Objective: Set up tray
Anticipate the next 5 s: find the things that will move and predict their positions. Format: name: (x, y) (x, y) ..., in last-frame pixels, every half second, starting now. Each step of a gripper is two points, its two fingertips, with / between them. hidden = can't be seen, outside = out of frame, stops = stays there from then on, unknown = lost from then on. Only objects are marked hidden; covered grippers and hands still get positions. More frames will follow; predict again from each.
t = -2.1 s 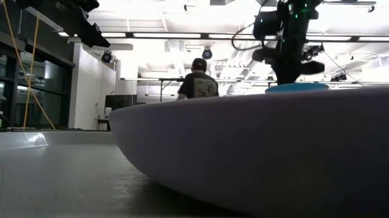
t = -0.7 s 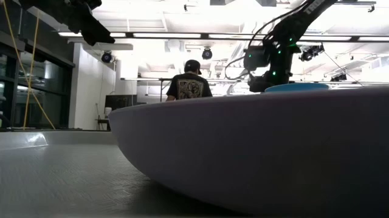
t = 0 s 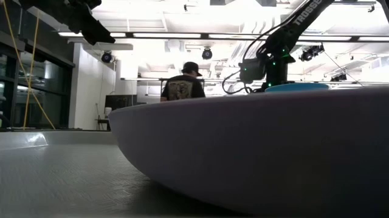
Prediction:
pink bowl: hidden hidden (258, 87) (238, 40) (259, 6) (301, 7) (320, 33) (331, 58) (339, 69) (343, 82) (343, 82)
robot's right gripper: (271, 135)/(276, 135) (264, 123)/(264, 123) (243, 85)/(243, 85) (217, 19)/(217, 19) outside outside outside (314, 25)/(314, 25) (325, 42)/(327, 45) (308, 38)/(329, 72) outside/(351, 30)

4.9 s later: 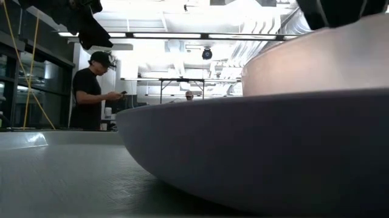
robot's right gripper: (348, 10)/(355, 46) outside outside (256, 10)/(257, 10) (283, 45)/(283, 45) (325, 85)/(325, 85) (333, 130)/(333, 130) (326, 132)/(335, 134) (306, 126)/(324, 131) (303, 136)/(322, 143) (301, 139)/(318, 148)

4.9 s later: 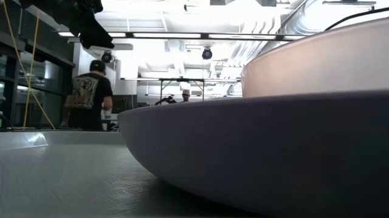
folded teal napkin: hidden hidden hidden hidden hidden hidden (260, 61) (197, 41) (146, 18) (113, 12) (46, 5)
robot's left gripper: (114, 47)/(112, 40) (114, 48)/(112, 40) (114, 48)/(112, 41) (114, 48)/(112, 41) (114, 48)/(112, 41) (114, 48)/(112, 41) (114, 48)/(112, 41) (114, 48)/(112, 41) (119, 41)/(118, 35) (121, 39)/(120, 33) (123, 37)/(123, 30)
robot's right gripper: (302, 140)/(320, 149) (301, 138)/(317, 149) (302, 134)/(315, 146) (306, 138)/(310, 141) (300, 134)/(300, 134) (280, 81)/(280, 81) (257, 26)/(257, 26) (193, 0)/(193, 0) outside outside outside

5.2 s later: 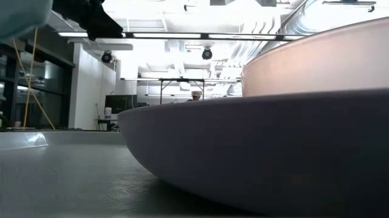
folded teal napkin: (9, 3) hidden hidden (15, 121) (21, 133) (26, 146) (31, 151) (35, 153) (43, 160) (46, 163) (46, 163)
robot's right gripper: outside outside outside (24, 29)/(24, 29) (54, 67)/(54, 67) (70, 86)/(70, 86) (87, 96)/(87, 96) (84, 113)/(84, 113) (98, 105)/(111, 111) (101, 101)/(126, 113) (113, 50)/(114, 50)

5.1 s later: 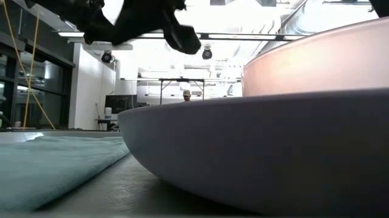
robot's left gripper: (120, 41)/(120, 34) (121, 41)/(121, 34) (121, 42)/(121, 34) (121, 42)/(121, 34) (121, 42)/(121, 34) (121, 42)/(121, 34) (121, 42)/(121, 34) (121, 42)/(121, 34) (121, 42)/(121, 34) (121, 41)/(120, 33) (109, 43)/(104, 30)
robot's right gripper: (109, 33)/(109, 33) (107, 11)/(107, 11) (68, 61)/(68, 61) (77, 101)/(77, 101) (81, 116)/(81, 116) (85, 125)/(85, 125) (93, 143)/(93, 143) (99, 139)/(99, 139) (94, 138)/(94, 138) (84, 108)/(84, 108) (144, 42)/(144, 42)

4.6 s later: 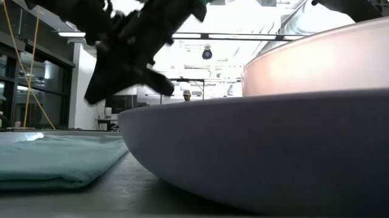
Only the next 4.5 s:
robot's left gripper: (121, 41)/(120, 32) (102, 43)/(95, 29) (69, 47)/(51, 30) (55, 62)/(28, 49) (67, 91)/(65, 93) (77, 107)/(78, 108) (96, 102)/(92, 101) (99, 100)/(92, 99) (97, 100)/(90, 98) (97, 100)/(89, 98)
robot's right gripper: (86, 94)/(86, 94) (159, 38)/(159, 38) (194, 27)/(194, 27) (208, 10)/(208, 10) (209, 5)/(209, 5) (245, 22)/(245, 22) (324, 47)/(324, 47) outside outside outside

